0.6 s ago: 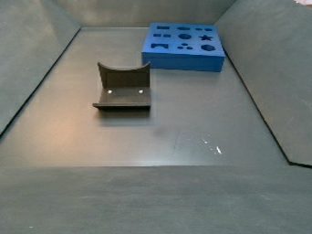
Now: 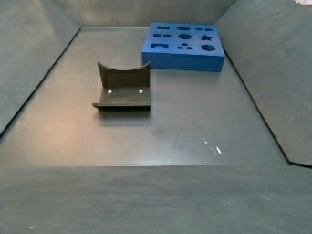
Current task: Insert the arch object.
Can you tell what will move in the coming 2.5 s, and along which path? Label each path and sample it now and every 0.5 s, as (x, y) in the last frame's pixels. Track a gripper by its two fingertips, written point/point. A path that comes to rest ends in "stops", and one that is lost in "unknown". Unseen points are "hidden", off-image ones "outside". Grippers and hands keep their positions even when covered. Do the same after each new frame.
yellow arch peg: hidden hidden (161, 18) (160, 25) (158, 33) (157, 40)
robot gripper: outside outside (150, 15)/(171, 16) (149, 22)/(170, 23) (148, 30)/(169, 30) (147, 36)/(168, 37)

